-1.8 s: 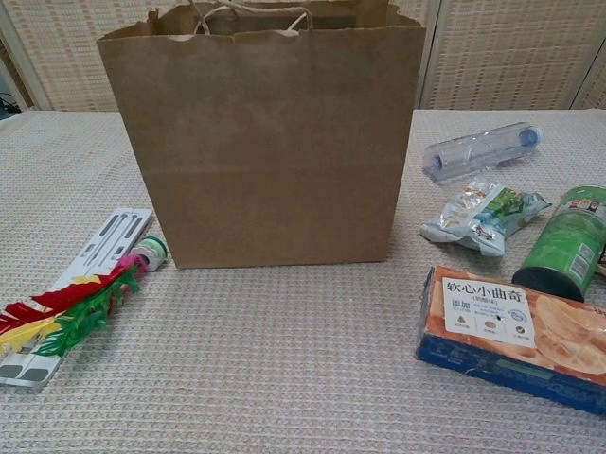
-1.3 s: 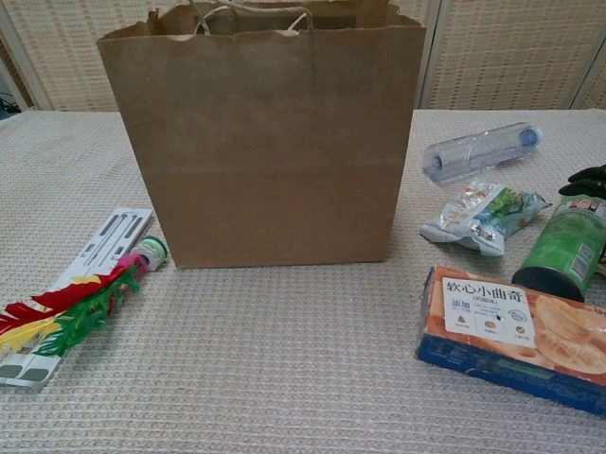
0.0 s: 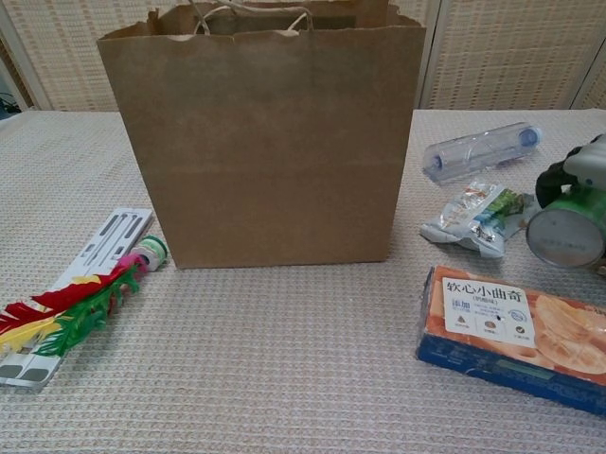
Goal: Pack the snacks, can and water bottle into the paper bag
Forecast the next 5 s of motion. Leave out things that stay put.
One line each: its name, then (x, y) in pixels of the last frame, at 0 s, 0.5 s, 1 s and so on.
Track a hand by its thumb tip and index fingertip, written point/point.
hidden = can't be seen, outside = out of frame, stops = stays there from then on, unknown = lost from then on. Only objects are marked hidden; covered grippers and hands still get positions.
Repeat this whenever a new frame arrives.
green can: (576, 223) (580, 5) hidden hidden (319, 9) hidden hidden hidden hidden hidden hidden
white and green snack packet: (484, 219) (484, 219) (484, 219) (484, 219) (484, 219) (484, 219) (484, 219) (484, 219) (485, 219) (491, 218) (516, 186)
right robot hand: (604, 238)/(541, 205) outside outside outside (336, 23)/(258, 8) (317, 43)/(227, 14) outside (532, 143)/(508, 56) (543, 237)/(472, 159) (518, 257)/(459, 194) (522, 201)/(490, 163)

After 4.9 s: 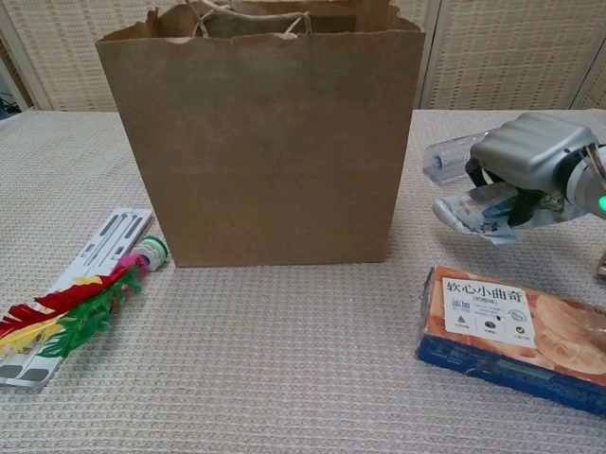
white and green snack packet: (506, 210) (463, 108) (357, 18) (311, 15) hidden hidden hidden hidden hidden hidden hidden
gold and red snack packet: (603, 265) (603, 265) (603, 265) (603, 265) (603, 265) (603, 265) (603, 265) (603, 265) (603, 265) (601, 259) (594, 162)
right robot hand: (510, 223)/(480, 187) outside outside (331, 34)/(298, 5) outside (584, 96)/(597, 0) outside outside outside outside outside

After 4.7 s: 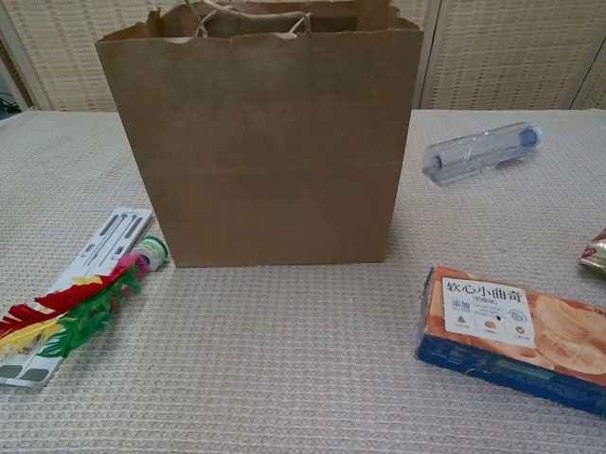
gold and red snack packet: (598, 253) (592, 100) hidden hidden (320, 17) hidden hidden hidden hidden hidden hidden
orange and blue cookie box: (521, 339) (521, 339) (521, 339) (521, 339) (521, 339) (521, 339) (521, 339) (521, 339) (521, 339) (519, 336) (518, 319)
right robot hand: outside outside outside outside (319, 36)/(289, 5) outside (536, 99)/(527, 25) (563, 260)/(506, 165) (525, 352)/(450, 250) (504, 365)/(433, 262) (494, 347)/(433, 244)

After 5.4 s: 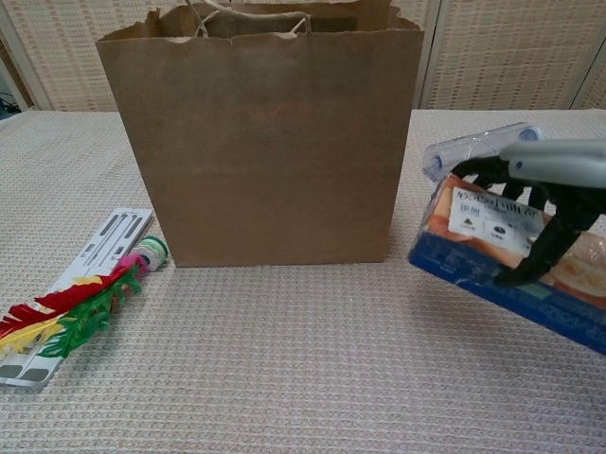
orange and blue cookie box: (523, 261) hidden (320, 0) (329, 2) (343, 5) hidden hidden hidden hidden hidden hidden
right robot hand: (494, 280)/(453, 174) outside outside outside outside outside (545, 77)/(535, 0) (541, 116)/(515, 40) (508, 154)/(472, 90) (484, 168)/(449, 116) (475, 179)/(441, 132)

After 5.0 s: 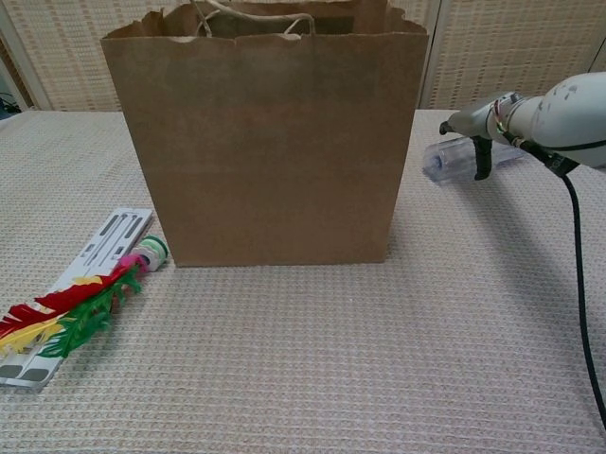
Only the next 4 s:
clear plastic water bottle: (480, 153) (477, 160) (465, 104) hidden hidden hidden (340, 9) (312, 23) (275, 34)
right robot hand: (475, 179)/(441, 132) (464, 176)/(445, 149) (446, 120)/(431, 85) outside outside outside outside outside outside

